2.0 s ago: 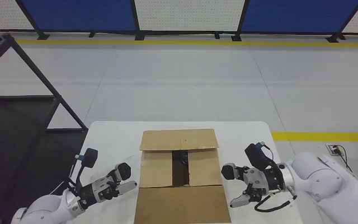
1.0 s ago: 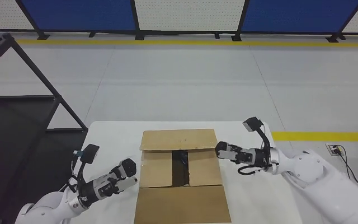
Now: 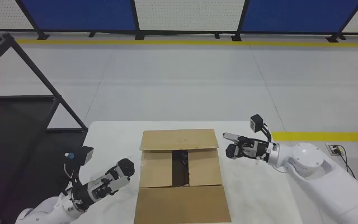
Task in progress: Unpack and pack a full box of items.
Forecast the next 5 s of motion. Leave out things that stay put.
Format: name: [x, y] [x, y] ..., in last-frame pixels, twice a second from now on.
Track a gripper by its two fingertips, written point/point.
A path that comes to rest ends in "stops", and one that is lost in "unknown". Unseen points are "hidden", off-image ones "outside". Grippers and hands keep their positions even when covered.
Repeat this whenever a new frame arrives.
cardboard box: [181, 176] [181, 176] [181, 176] [181, 176] [181, 176] [181, 176] [181, 176] [181, 175] [181, 168] stops
robot's left gripper: [132, 163]/[127, 180] [132, 163]/[127, 180] [138, 167]/[133, 188] [141, 163]/[135, 183] [125, 153]/[112, 165] [125, 153]/[112, 164] [116, 150]/[98, 160] [116, 150]/[99, 160] [117, 147]/[99, 155] stops
robot's right gripper: [224, 133]/[227, 150] [224, 133]/[227, 150] [226, 129]/[224, 152] [219, 129]/[218, 153] [218, 122]/[214, 150] [215, 122]/[211, 149] [214, 110]/[206, 139] [216, 108]/[207, 137] [222, 94]/[207, 122] [215, 90]/[203, 117] [215, 90]/[203, 117]

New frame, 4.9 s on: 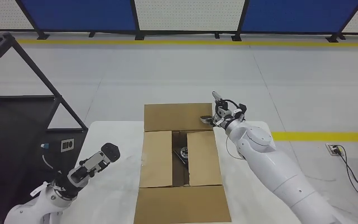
robot's left gripper: [117, 147]/[99, 155] [117, 147]/[99, 155] [117, 147]/[99, 155] [117, 147]/[99, 155] [117, 147]/[99, 155] [117, 147]/[99, 155] [117, 147]/[99, 155] [117, 147]/[99, 155] [117, 147]/[99, 155] [103, 145]/[87, 152] [100, 149]/[87, 153]
robot's right gripper: [215, 90]/[203, 117] [215, 95]/[205, 121] [214, 91]/[203, 117] [211, 91]/[202, 117] [212, 92]/[203, 118] [204, 96]/[200, 123] [201, 95]/[200, 122] [200, 84]/[190, 111] [189, 98]/[186, 124] [175, 114]/[180, 136] [164, 130]/[177, 147]

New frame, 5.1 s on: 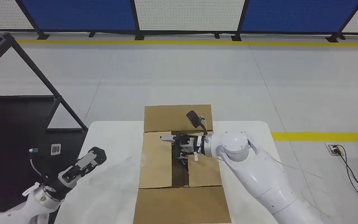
cardboard box: [181, 166] [180, 166] [179, 166] [179, 166] [178, 166] [173, 166] stops
robot's left gripper: [102, 151]/[92, 154] [100, 154]/[91, 156] [99, 156]/[89, 159] [89, 158]/[77, 160] [83, 160]/[70, 163] [67, 159]/[55, 155] [60, 165]/[46, 160] [69, 167]/[56, 161] [84, 175]/[66, 168] [77, 172]/[56, 164] [73, 171]/[46, 161]
robot's right gripper: [161, 135]/[175, 151] [154, 143]/[171, 155] [151, 144]/[169, 157] [137, 131]/[153, 144] [125, 127]/[142, 143] [109, 133]/[131, 148] [98, 133]/[124, 148] [99, 137]/[126, 151] [102, 136]/[128, 150] [104, 142]/[131, 155] [103, 145]/[131, 157]

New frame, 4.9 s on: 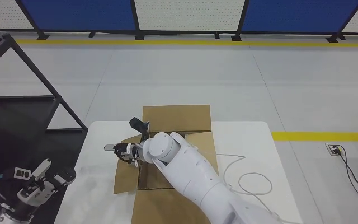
robot's left gripper: [73, 170]/[46, 161] [67, 165]/[34, 158] [63, 161]/[21, 158] [77, 156]/[28, 150] [124, 159]/[110, 149] [137, 164]/[132, 154] [166, 165]/[174, 150] [173, 165]/[188, 151] [184, 165]/[199, 151] [191, 159]/[202, 146] [201, 155]/[212, 140]
robot's right gripper: [103, 146]/[131, 157] [98, 137]/[124, 148] [106, 123]/[127, 135] [131, 122]/[142, 133] [179, 141]/[181, 147] [196, 135]/[199, 146] [231, 138]/[223, 146] [254, 150]/[240, 156] [254, 154]/[242, 159] [230, 171]/[224, 171] [206, 197]/[207, 184]

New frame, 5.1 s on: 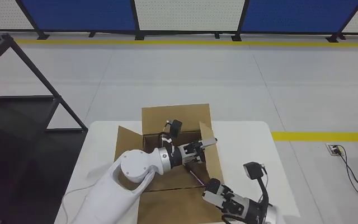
robot's left gripper: [205, 154]/[216, 138] [215, 150]/[227, 135] [195, 140]/[199, 123] [157, 140]/[148, 124] [138, 155]/[124, 141] [134, 163]/[120, 149] [127, 164]/[113, 149] [131, 165]/[118, 150] [126, 157]/[109, 146] [117, 152]/[87, 143] [106, 148]/[69, 136]
robot's right gripper: [205, 195]/[208, 184] [209, 180]/[215, 176] [229, 155]/[233, 164] [239, 144]/[239, 159] [239, 140]/[237, 158] [238, 139]/[237, 157] [231, 138]/[232, 158] [229, 139]/[232, 160] [215, 130]/[223, 145] [200, 129]/[213, 142] [165, 152]/[192, 146]

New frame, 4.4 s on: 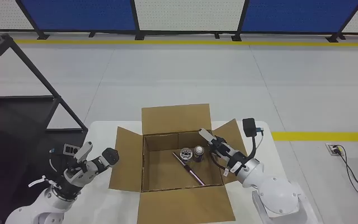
blue spray can: [198, 154] hidden hidden hidden hidden hidden hidden hidden hidden [207, 148] [235, 142]
robot's left gripper: [117, 152]/[87, 143] [113, 150]/[80, 139] [84, 144]/[38, 135] [87, 145]/[41, 136] [85, 149]/[35, 143] [80, 148]/[26, 142] stops
robot's right gripper: [200, 129]/[213, 142] [177, 144]/[199, 145] [164, 154]/[195, 143] [167, 156]/[197, 142] [180, 160]/[205, 139] [185, 163]/[207, 143] [184, 163]/[206, 145] [191, 157]/[202, 148] [193, 151]/[201, 145] [204, 149]/[214, 141] [231, 143]/[244, 138]

